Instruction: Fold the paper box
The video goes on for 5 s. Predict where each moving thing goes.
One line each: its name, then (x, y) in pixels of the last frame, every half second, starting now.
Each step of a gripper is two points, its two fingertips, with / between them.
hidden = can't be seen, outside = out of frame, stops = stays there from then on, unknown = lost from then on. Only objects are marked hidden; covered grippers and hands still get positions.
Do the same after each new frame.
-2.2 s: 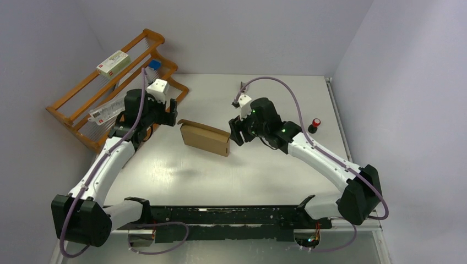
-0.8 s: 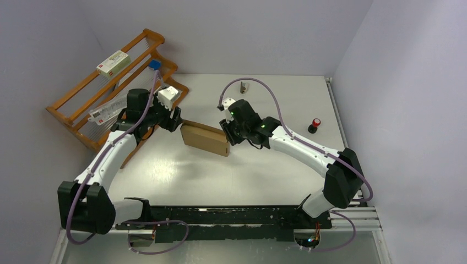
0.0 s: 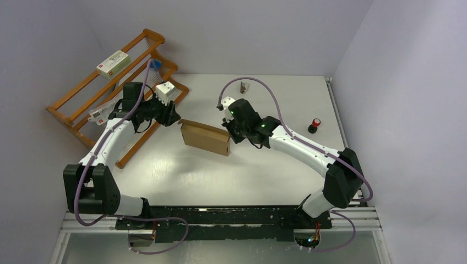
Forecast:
robot's left gripper: (175, 112)/(181, 118) (178, 115)/(183, 121) (181, 119)/(183, 122) (183, 121)/(183, 121) (186, 128)/(186, 128) (183, 132)/(183, 132) stops

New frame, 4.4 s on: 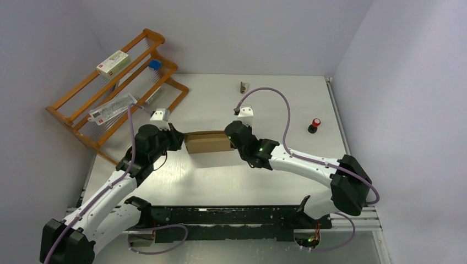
robot's right gripper: (235, 134)/(235, 134) (234, 134)/(234, 134) (234, 134)/(234, 134) (233, 135)/(233, 135) (233, 135)/(233, 135) (233, 135)/(233, 135) (226, 136)/(233, 135) (230, 130)/(245, 130) (236, 135)/(246, 140) (235, 135)/(244, 142) (235, 135)/(241, 141)

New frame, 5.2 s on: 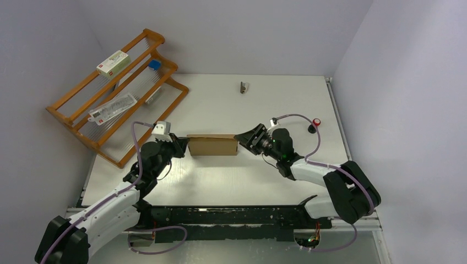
robot's left gripper: (188, 139)/(189, 139) (184, 144)/(195, 144) (177, 142)/(188, 137) (180, 143)/(187, 137) (184, 142)/(188, 138) (184, 142)/(187, 140) (184, 142)/(186, 141) stops

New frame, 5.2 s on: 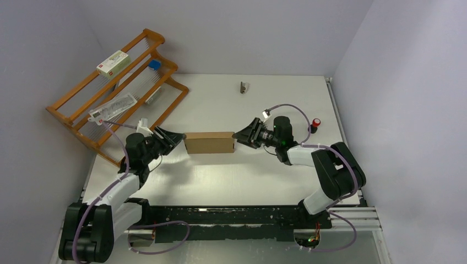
brown cardboard box: (209, 143) (209, 144) (209, 144) (209, 144) (209, 143) (211, 149) (215, 162) (218, 168) stops
robot's left gripper: (180, 140)/(184, 135) (168, 122)/(179, 118) (155, 123)/(175, 123) (139, 125)/(163, 124) (135, 125)/(159, 123) (133, 125)/(156, 123) (128, 127)/(152, 123) (127, 127)/(151, 123) (130, 127)/(154, 124) (127, 128)/(151, 125) (119, 135)/(142, 131)
robot's right gripper: (233, 135)/(238, 139) (234, 127)/(246, 128) (218, 133)/(228, 117) (207, 150)/(210, 130) (208, 145)/(209, 137) (210, 149)/(210, 141) (214, 169)/(213, 162) (219, 187)/(219, 167) (218, 140)/(236, 125) (275, 109)/(297, 112) (294, 119)/(317, 125)

